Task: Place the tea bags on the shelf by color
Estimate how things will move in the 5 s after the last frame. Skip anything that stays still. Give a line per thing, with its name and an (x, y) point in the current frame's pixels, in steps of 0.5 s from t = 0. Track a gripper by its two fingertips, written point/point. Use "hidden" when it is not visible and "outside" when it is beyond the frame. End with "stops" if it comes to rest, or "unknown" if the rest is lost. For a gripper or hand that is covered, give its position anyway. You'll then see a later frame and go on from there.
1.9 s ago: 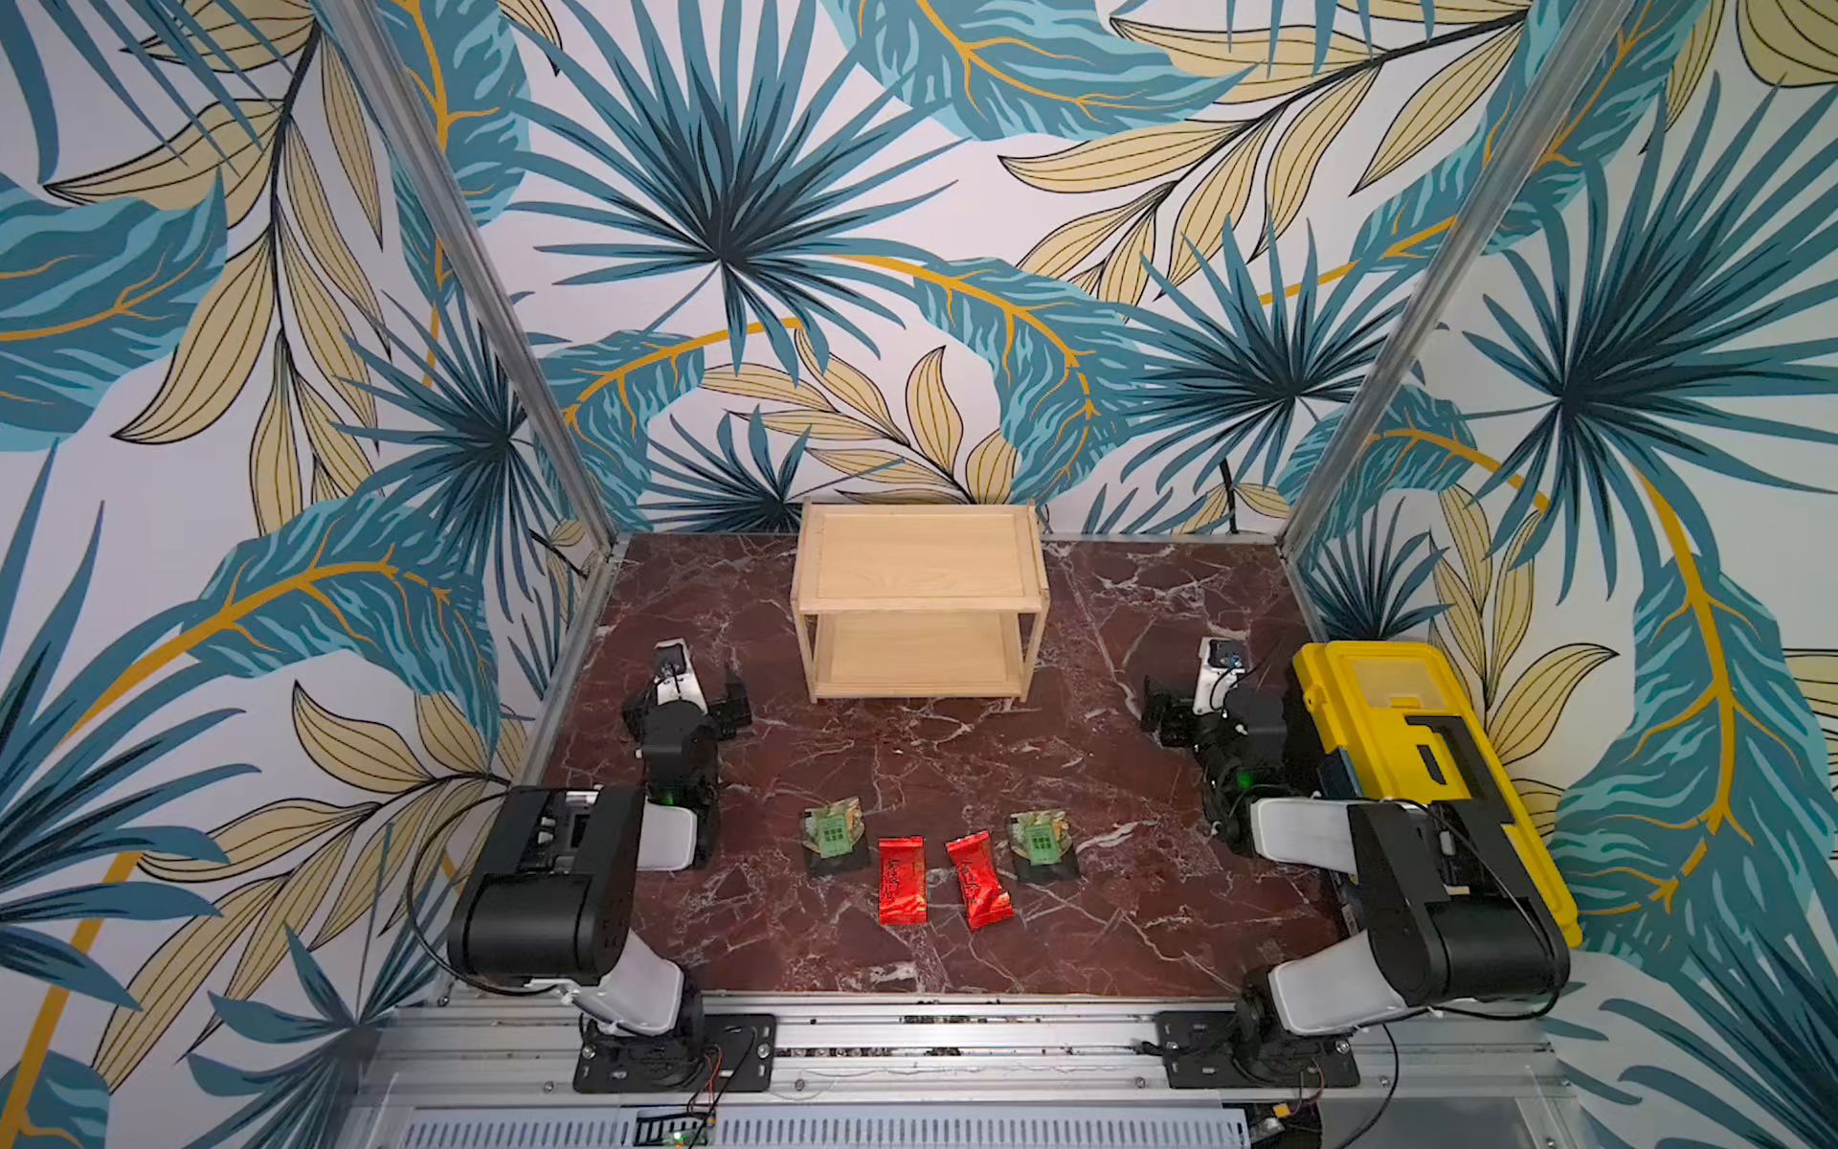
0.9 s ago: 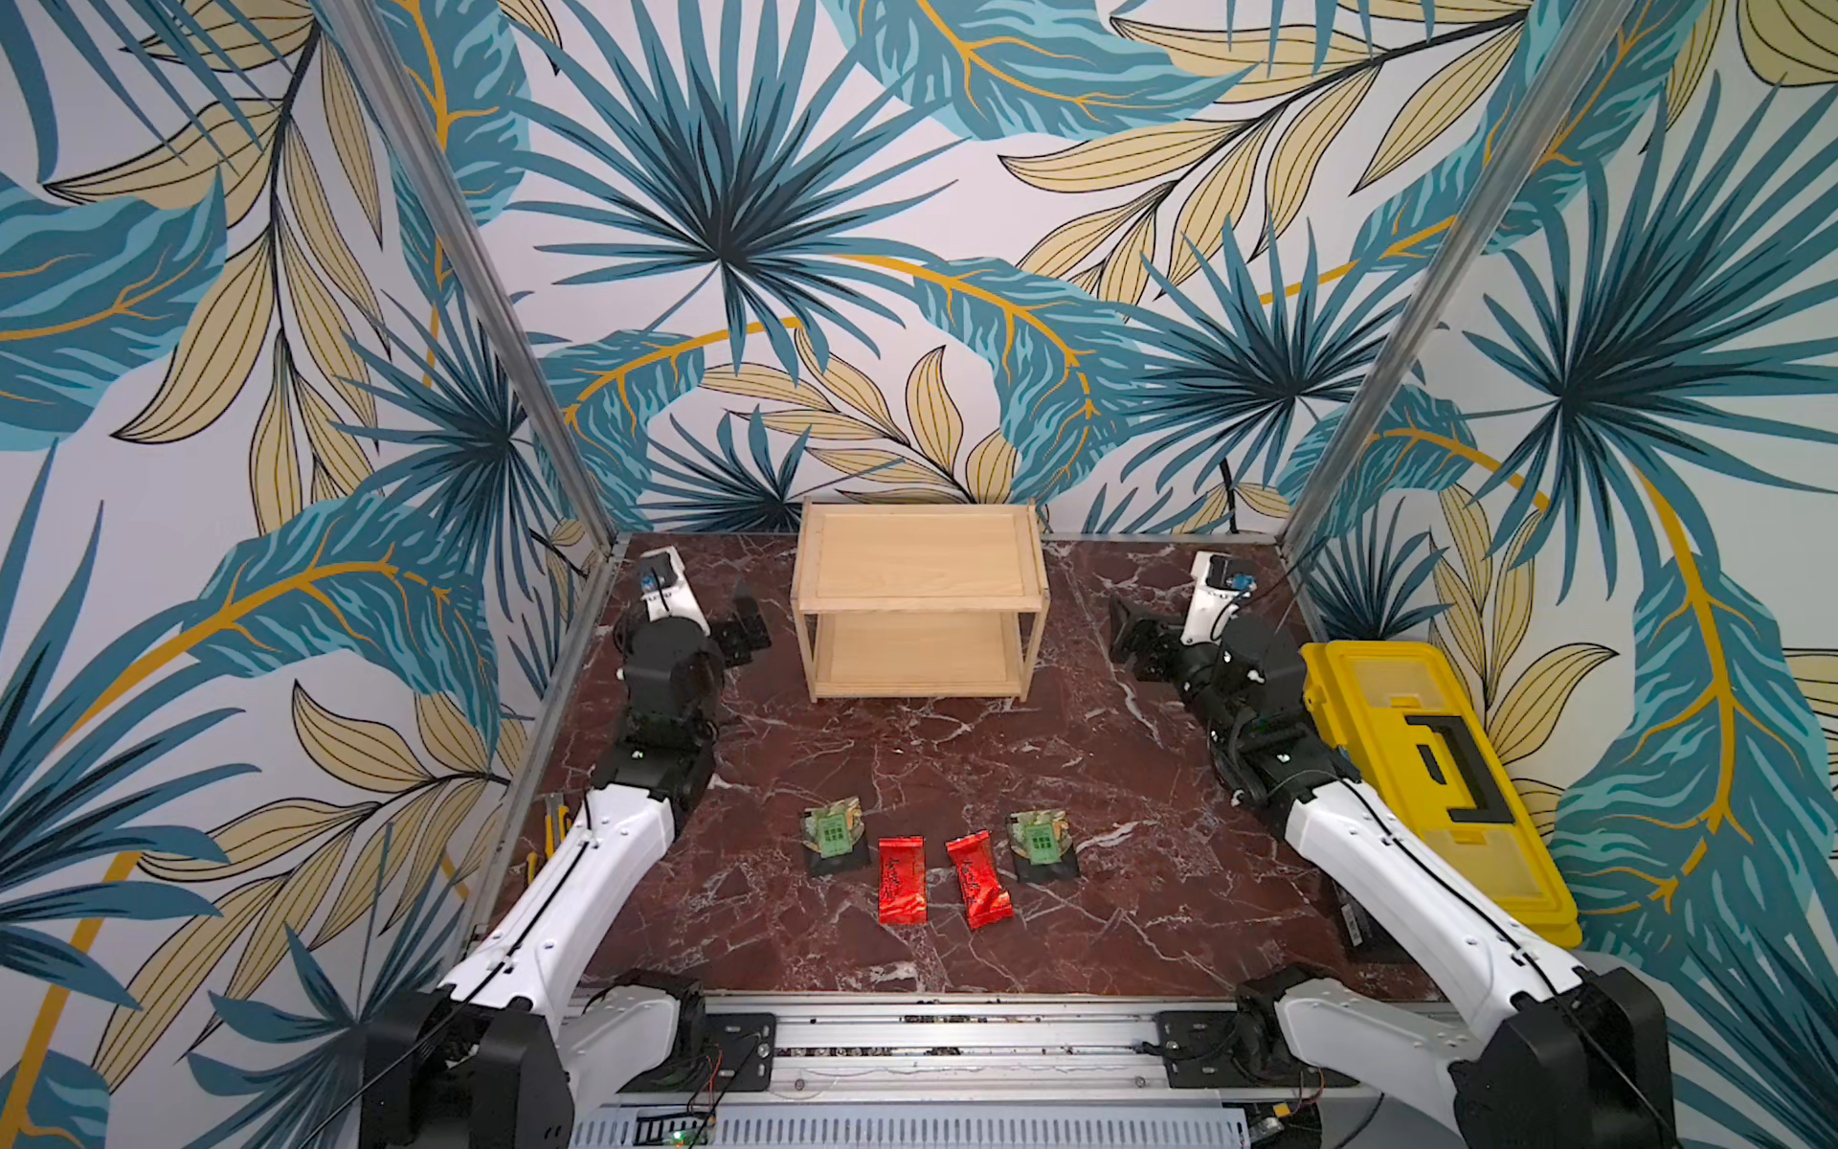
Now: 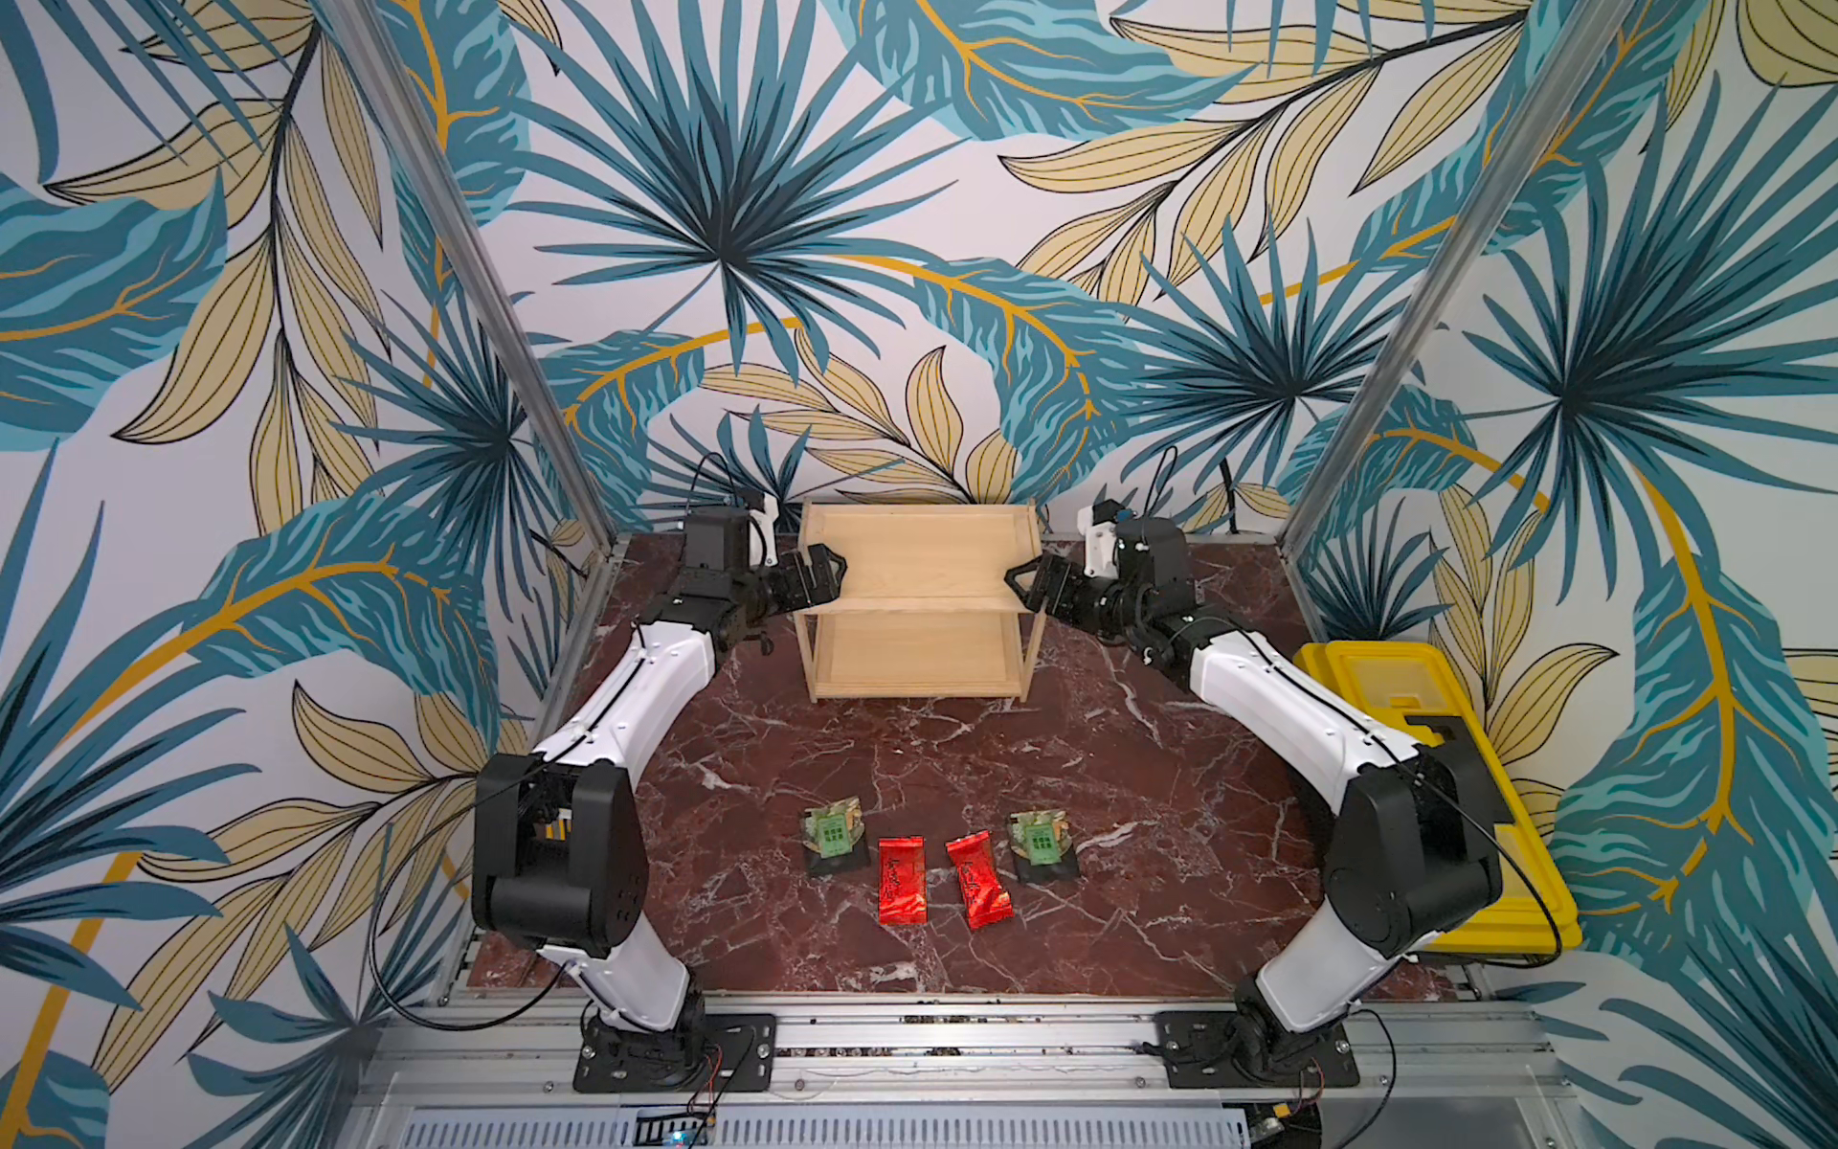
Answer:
robot's left gripper: (790, 581)/(847, 565) (829, 590)/(887, 579) (830, 599)/(890, 589) (772, 579)/(843, 567) (742, 659)/(813, 639) (745, 735)/(815, 713) stops
robot's right gripper: (1008, 575)/(1047, 590) (1025, 585)/(1062, 598) (1034, 596)/(1072, 608) (1080, 586)/(1133, 595) (1040, 731)/(1098, 719) (974, 860)/(1026, 838) (958, 881)/(1010, 862) (953, 887)/(1004, 868) (952, 878)/(996, 862) (950, 876)/(993, 858) (962, 864)/(991, 854)

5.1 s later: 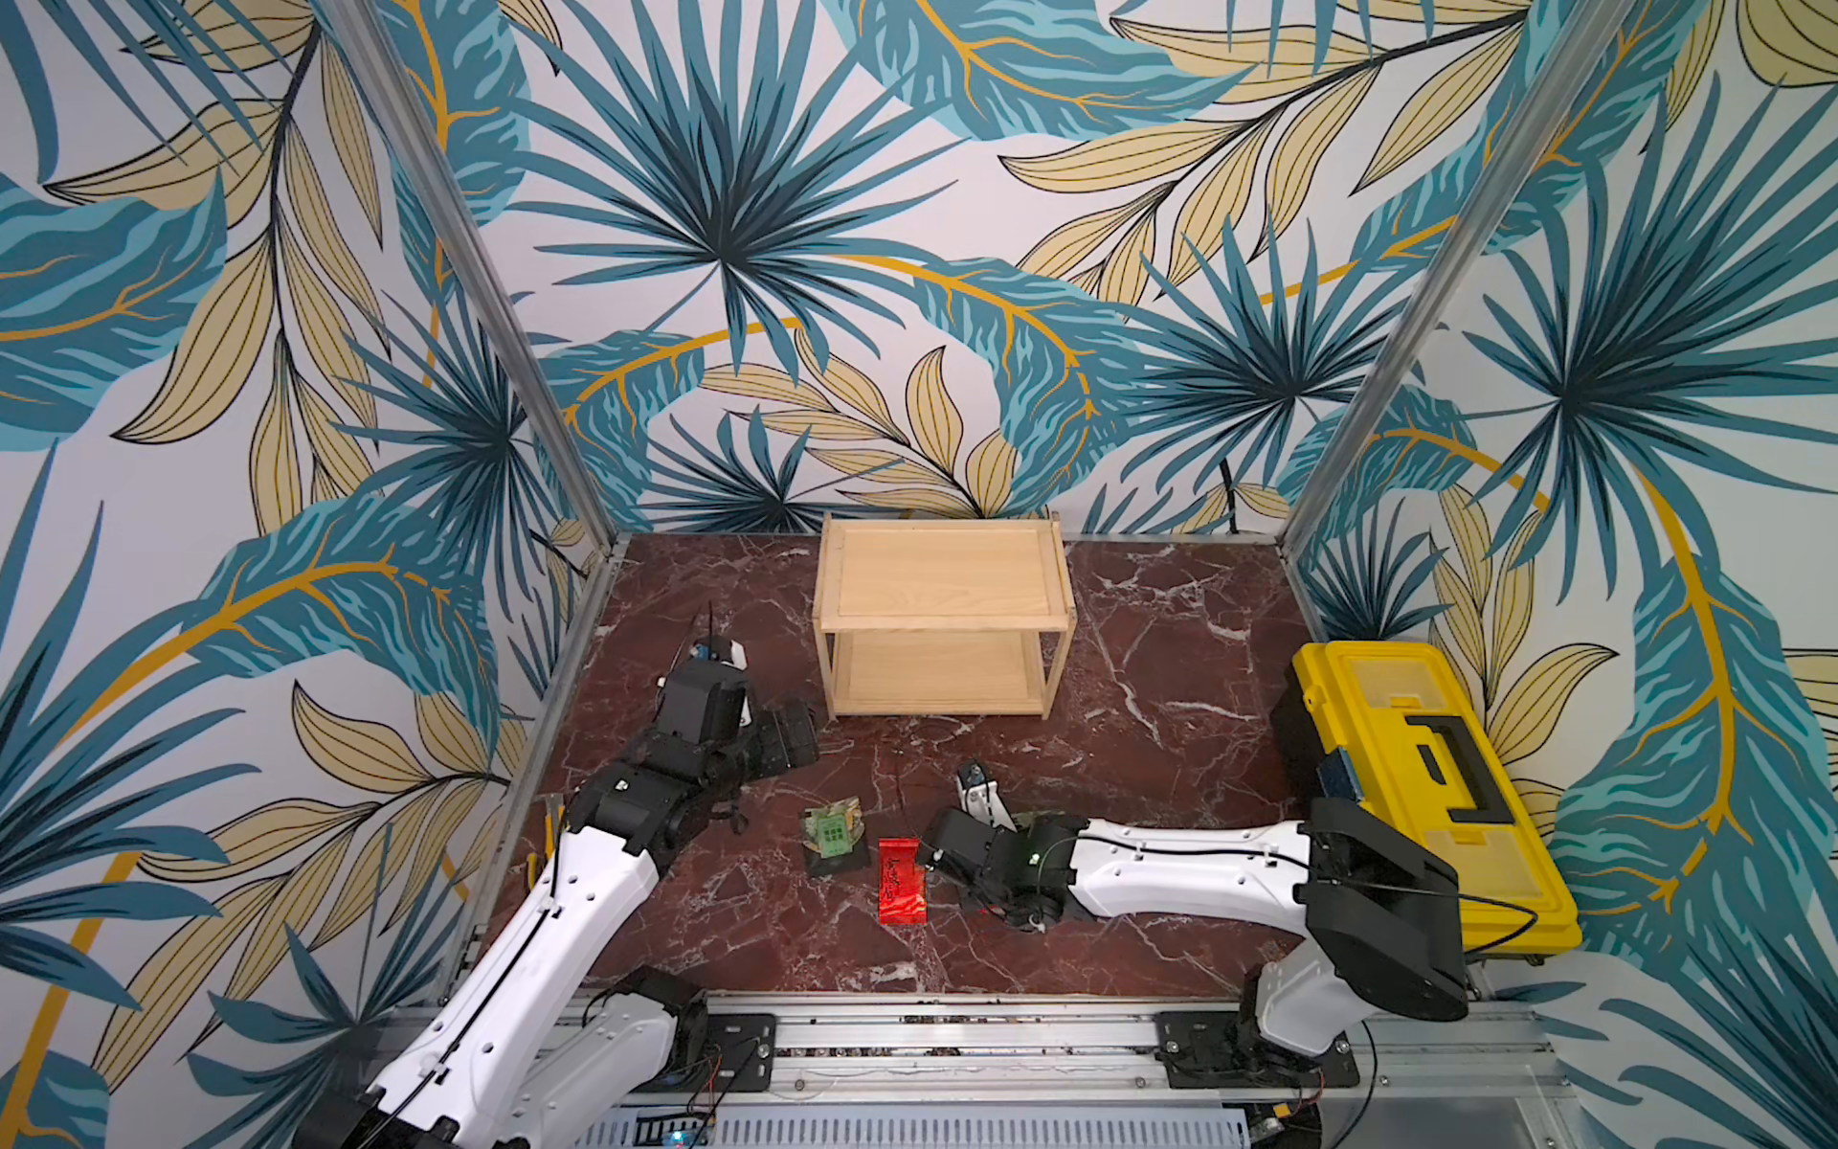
red tea bag: hidden hidden (1017, 735) hidden hidden hidden (1020, 572) stops
robot's left gripper: (742, 737)/(814, 717) (714, 682)/(793, 662) (726, 644)/(806, 626) (748, 638)/(823, 623) (757, 636)/(831, 624) (760, 638)/(834, 626) (761, 640)/(834, 628) (785, 687)/(860, 677) (845, 807)/(918, 804) (860, 838)/(927, 837) (871, 840)/(945, 844)
robot's right gripper: (969, 857)/(996, 847) (998, 823)/(1025, 816) (1004, 720)/(1033, 715) (995, 589)/(1021, 584) (993, 568)/(1025, 561) (999, 566)/(1038, 560) (997, 554)/(1042, 548) (987, 594)/(1035, 583) (1028, 790)/(1070, 775) (1062, 795)/(1106, 785) (1071, 784)/(1117, 776)

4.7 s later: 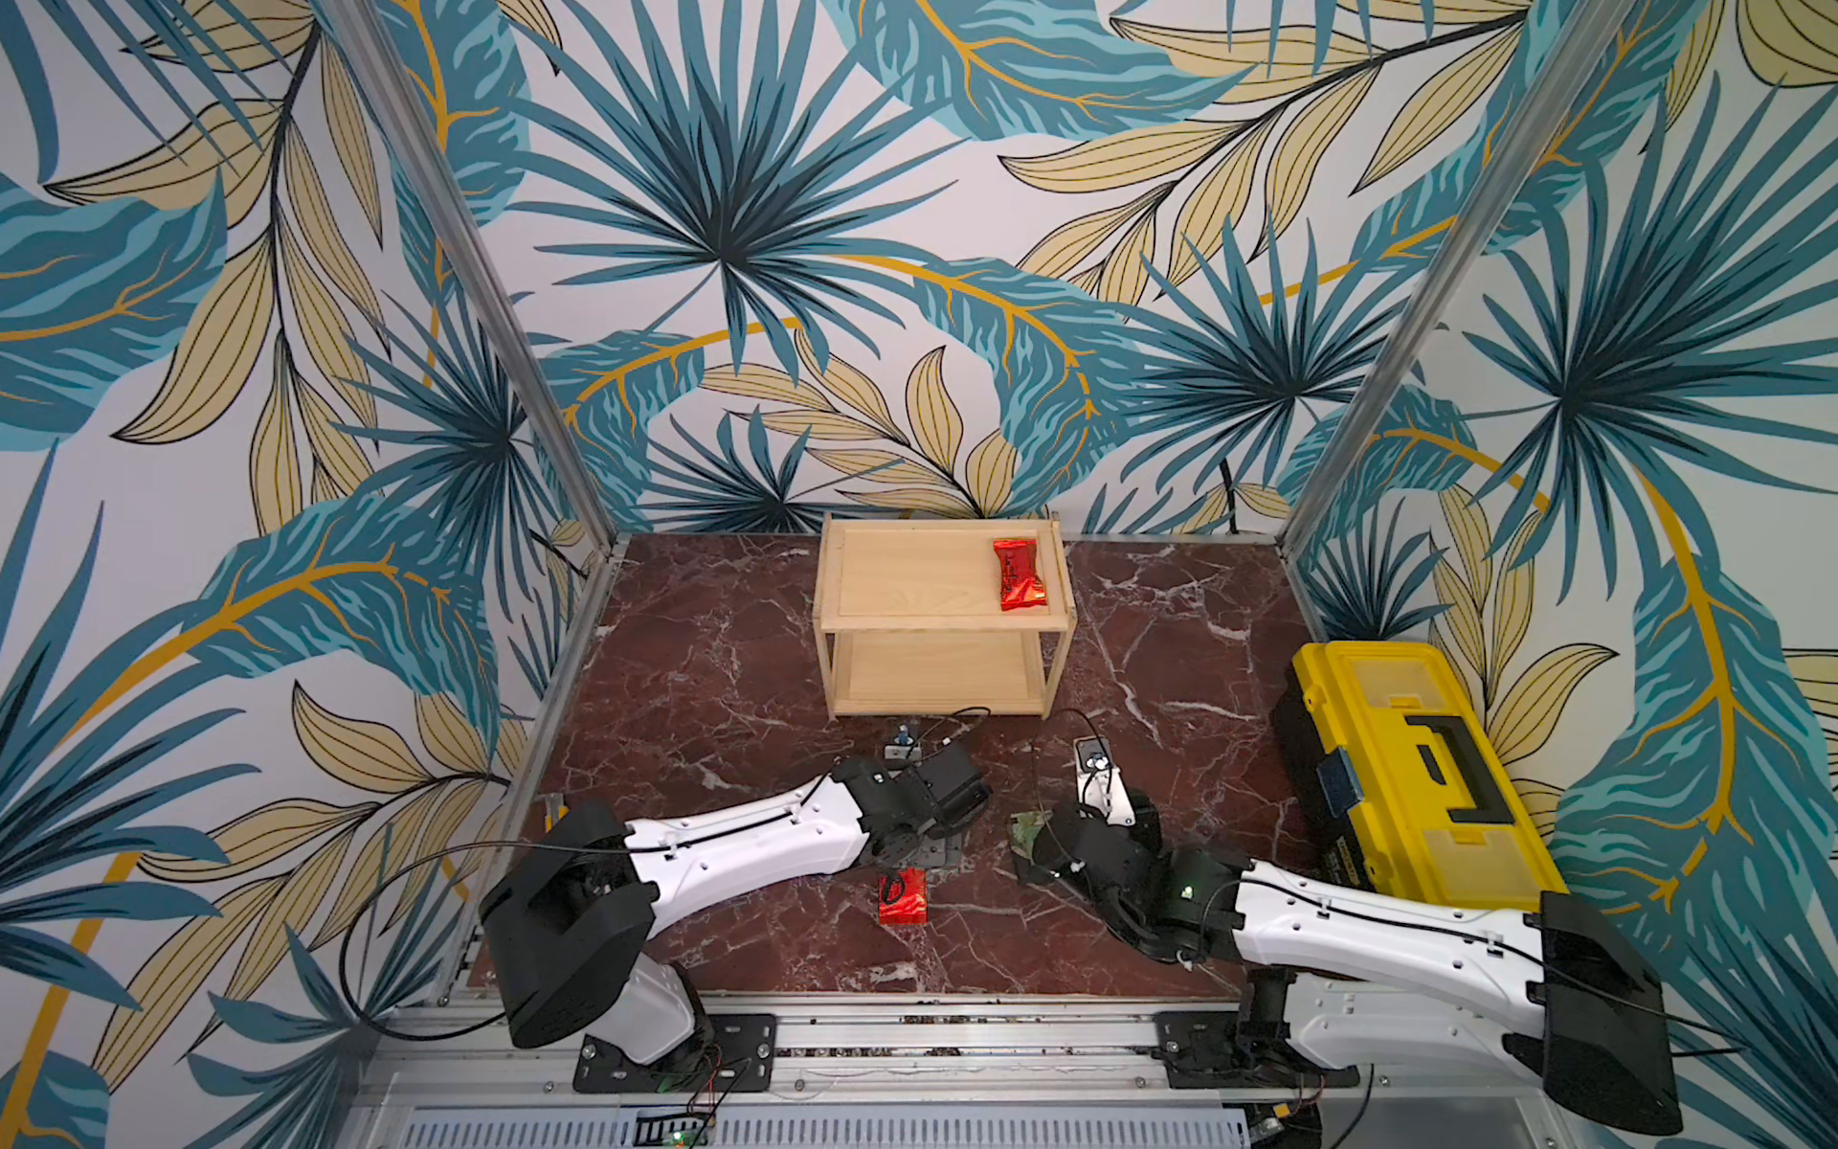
red tea bag: (902, 879) (902, 879) (902, 879) (902, 879) (902, 879) (902, 879) (900, 879) (899, 857) (892, 690) (883, 622) (874, 585)
robot's left gripper: (870, 836)/(941, 838) (870, 845)/(944, 847) (872, 848)/(948, 849) (881, 862)/(955, 862) (871, 884)/(939, 886) (881, 882)/(934, 882) (889, 879)/(926, 879) (879, 857)/(916, 857) (878, 670)/(919, 668) (855, 581)/(892, 582) (859, 574)/(898, 576)
robot's right gripper: (1068, 794)/(1113, 785) (1070, 783)/(1116, 775) (1069, 781)/(1113, 774) (1068, 774)/(1112, 767) (1066, 773)/(1106, 766) (1066, 772)/(1101, 766) (1066, 772)/(1101, 766) (1071, 769)/(1107, 763) (1067, 765)/(1103, 758) (1033, 754)/(1067, 745) (1027, 755)/(1062, 746)

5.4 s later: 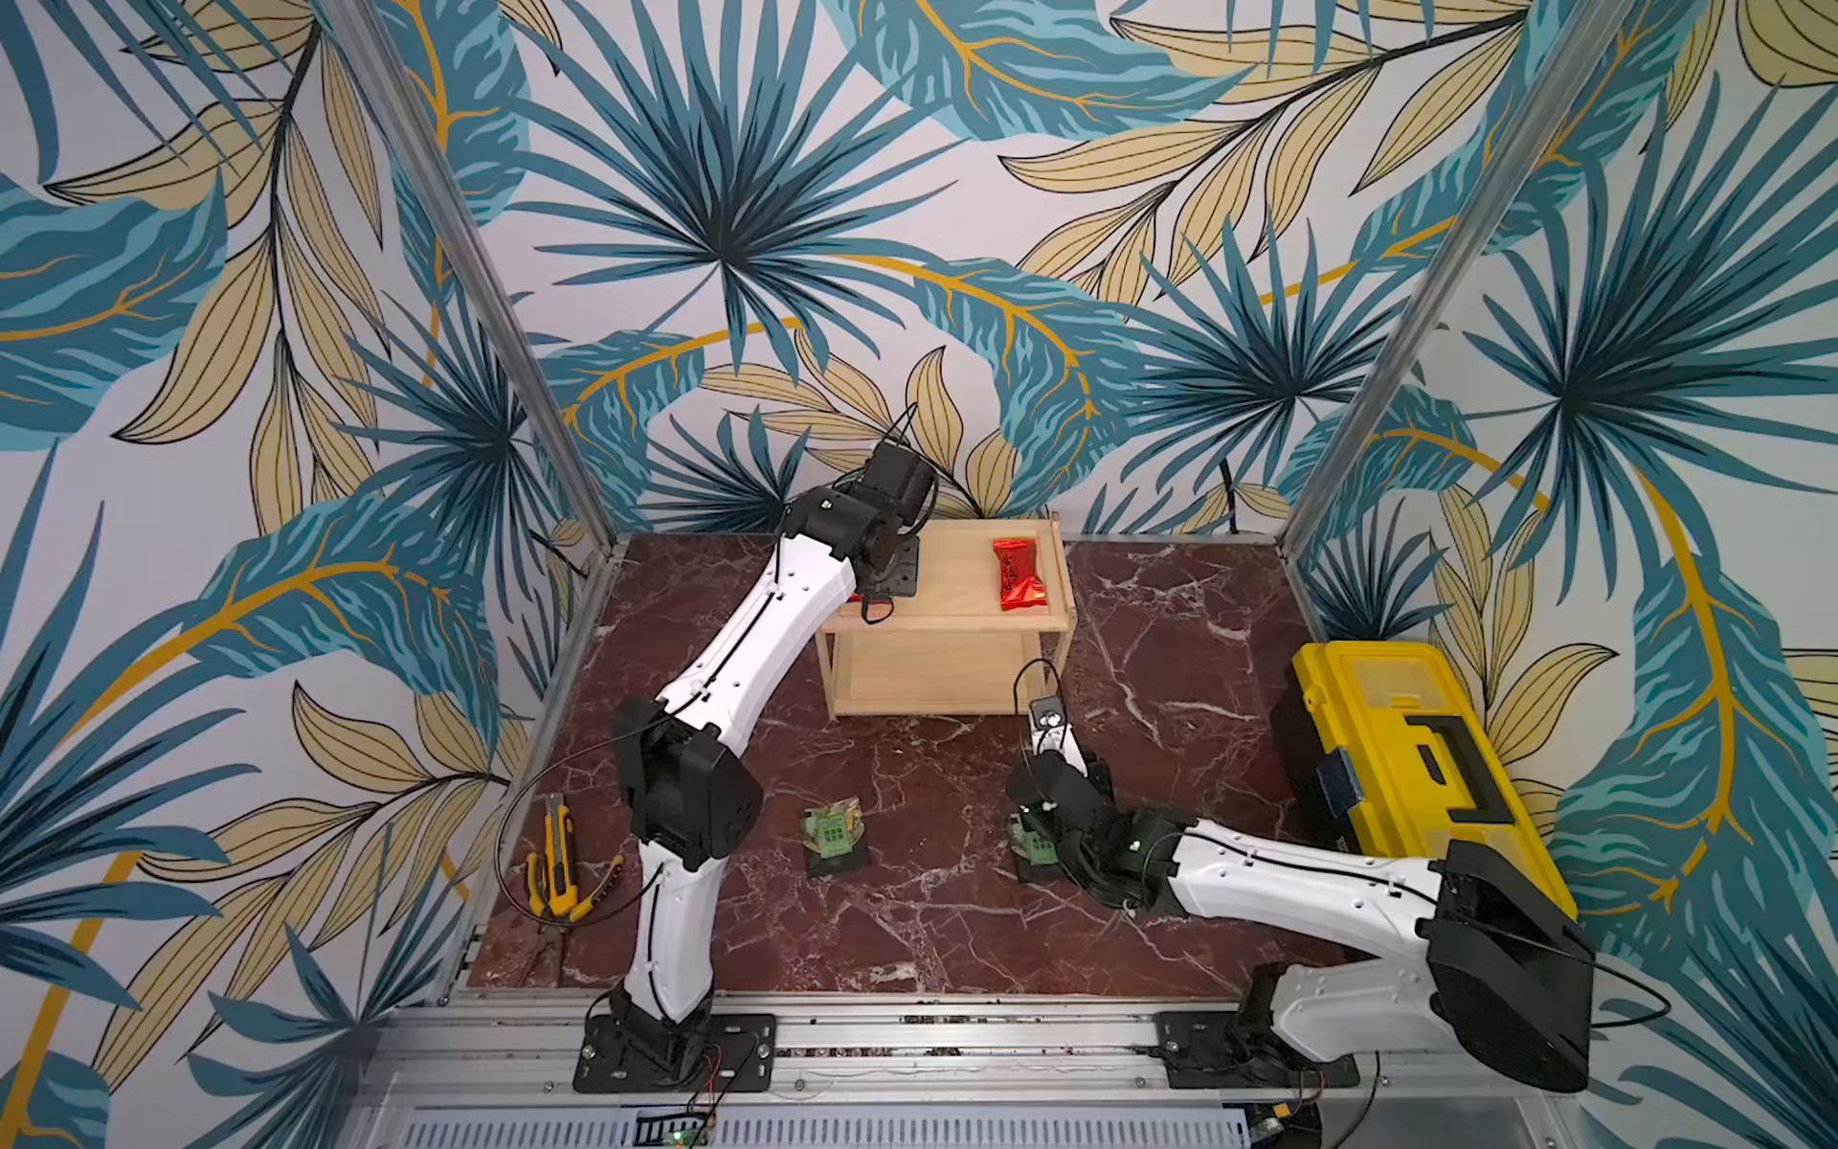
green tea bag: (836, 836) (836, 836) (836, 836) (836, 836) (836, 836) (836, 834) (838, 831) (841, 823) (861, 790) stops
robot's left gripper: (854, 574)/(897, 576) (858, 566)/(908, 568) (772, 704)/(810, 697) (796, 823)/(816, 815) (811, 833)/(828, 826) (806, 839)/(824, 831) (811, 833)/(828, 825) (796, 835)/(830, 817) (822, 764)/(858, 745) (844, 746)/(865, 734) (853, 742)/(853, 741)
robot's right gripper: (1028, 754)/(1062, 745) (1025, 756)/(1059, 746) (956, 777)/(985, 765) (902, 809)/(926, 800) (872, 807)/(895, 800) (856, 815)/(877, 809) (844, 820)/(859, 816) (856, 818)/(857, 817) (877, 778)/(878, 777) stops

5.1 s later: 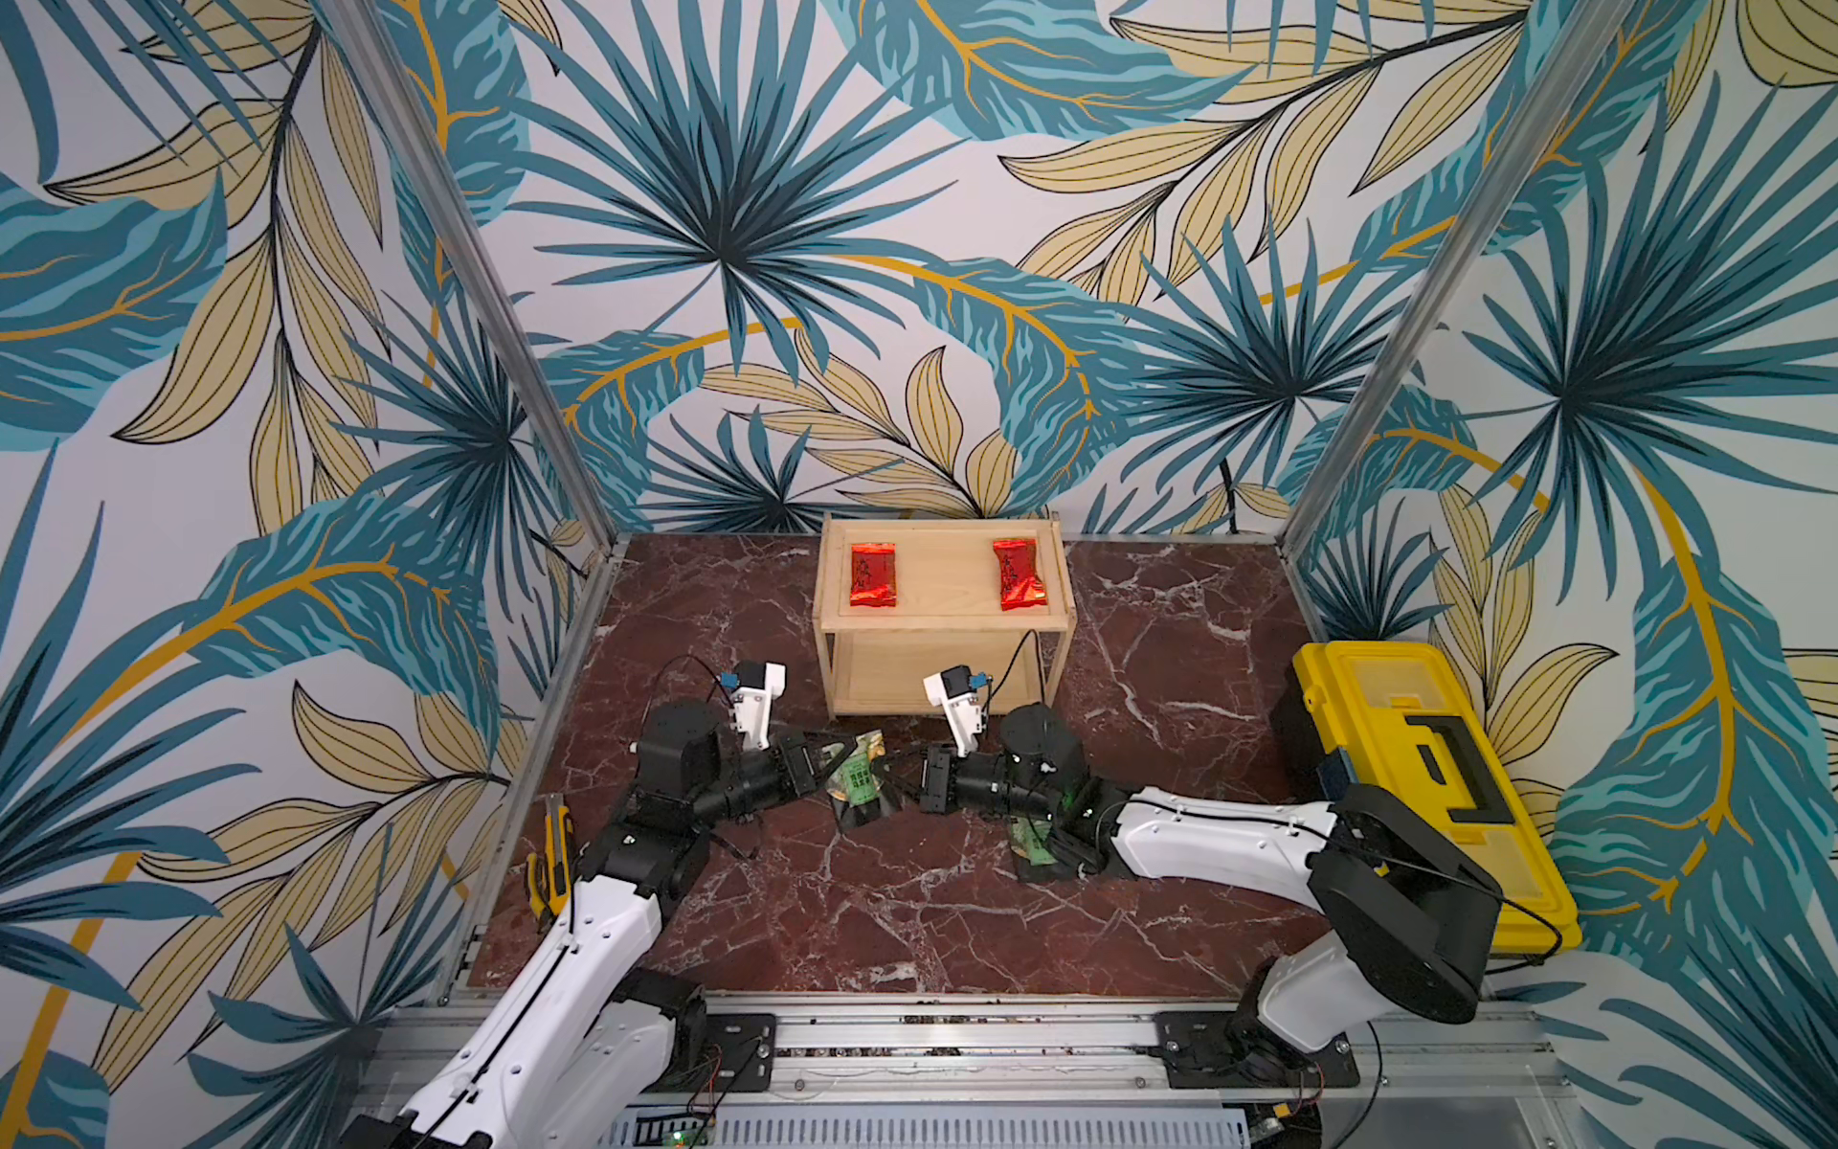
green tea bag: (859, 778) (864, 761) (866, 758) (875, 742) (879, 702) (872, 673) stops
robot's left gripper: (853, 742)/(853, 742) (857, 723)/(857, 723) (854, 718)/(854, 718) (813, 715)/(855, 697) (746, 697)/(808, 671) stops
robot's right gripper: (873, 765)/(874, 765) (885, 775)/(892, 775) (890, 774)/(891, 774) (906, 758)/(907, 758) (889, 717)/(891, 717) (885, 684)/(887, 684) (885, 684)/(887, 684) (896, 687)/(897, 688) (887, 680)/(890, 680) stops

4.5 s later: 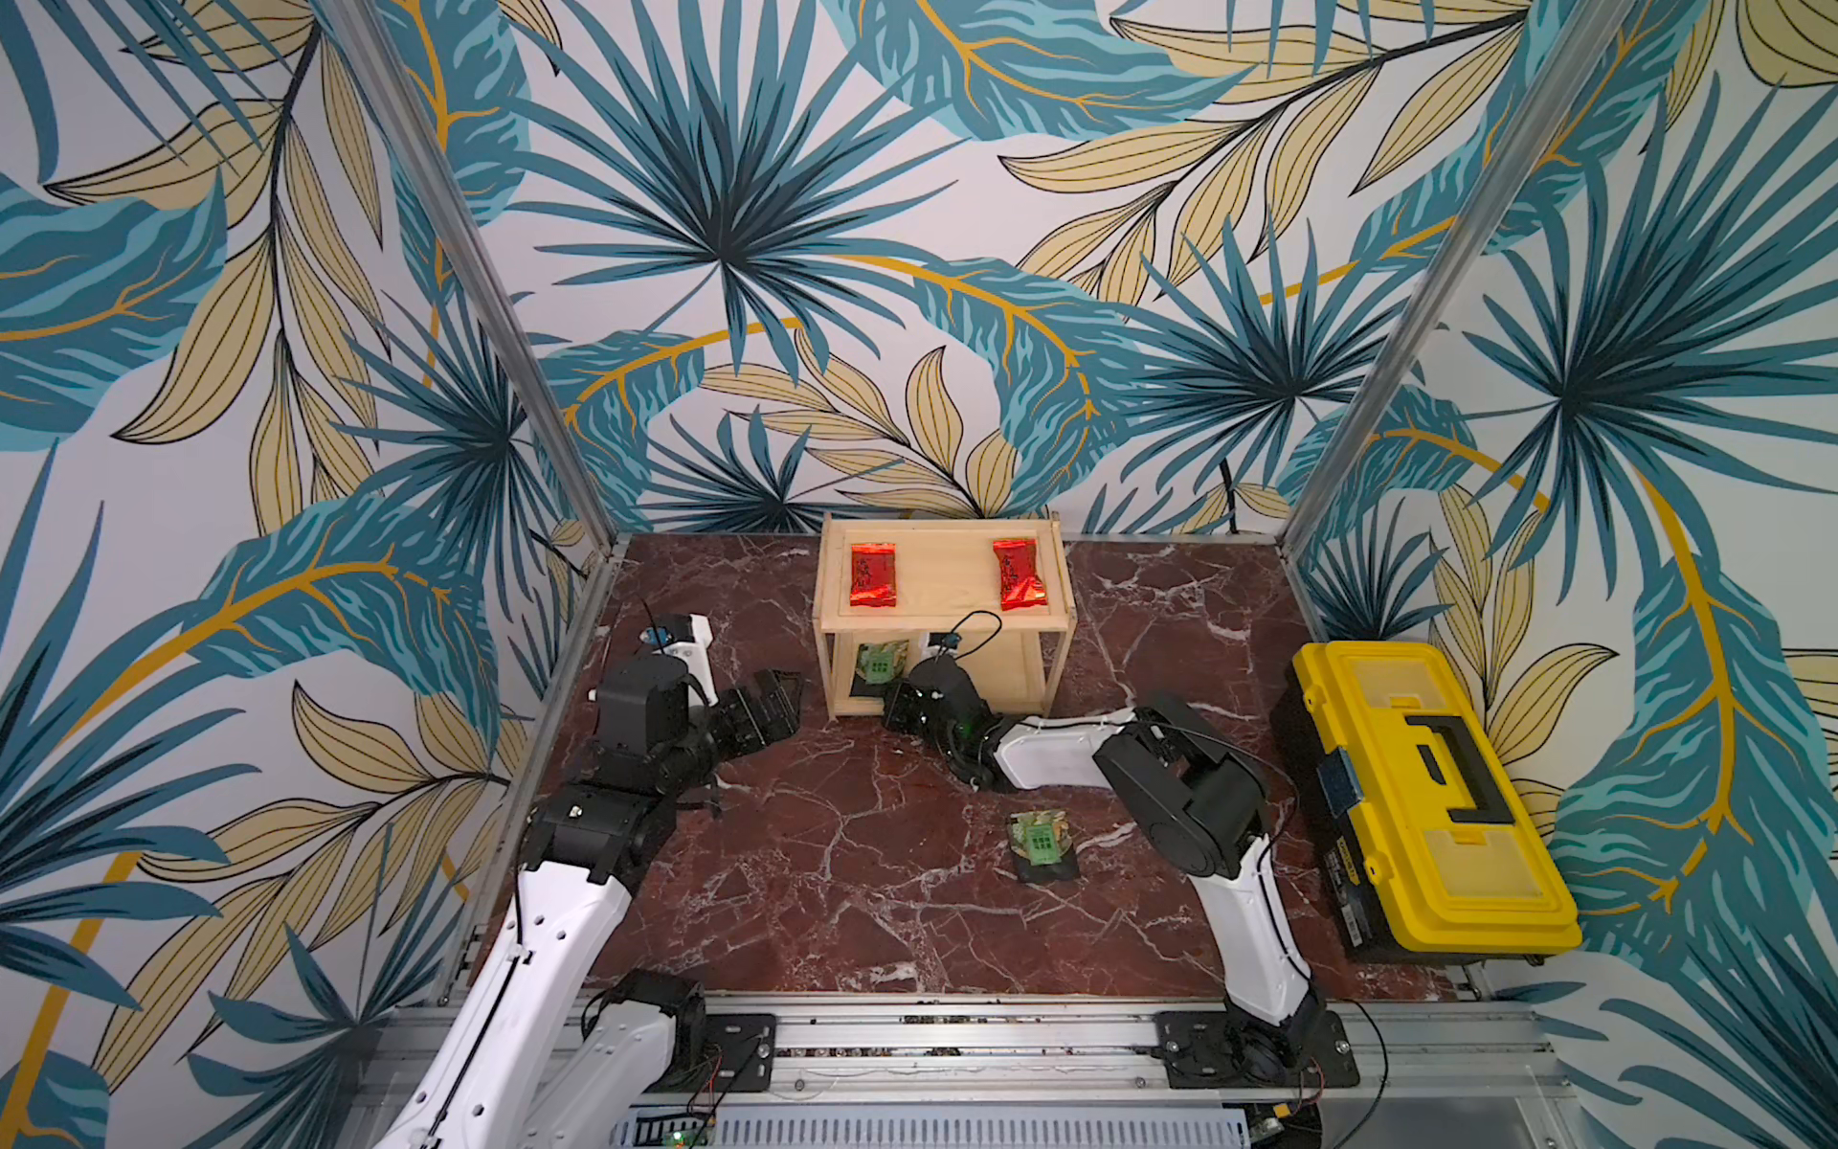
green tea bag: (1043, 845) (1043, 845) (1043, 845) (1043, 845) (1043, 845) (1034, 843) (1013, 840) (993, 836) stops
robot's left gripper: (736, 702)/(800, 678) (735, 702)/(800, 679) (735, 702)/(799, 679) (798, 757)/(855, 748) (896, 829)/(959, 839) (897, 808)/(959, 813) (907, 827)/(964, 834) (926, 841)/(976, 850) (966, 837)/(997, 845) stops
robot's right gripper: (884, 686)/(892, 687) (879, 682)/(899, 685) (891, 690)/(917, 693) (910, 771)/(935, 764) (1057, 832)/(1083, 832) (1055, 840)/(1078, 841) (1018, 840)/(1039, 841) (1002, 834)/(1023, 834) (1021, 824)/(1041, 826) (1016, 817)/(1034, 822) (999, 825)/(1002, 827)

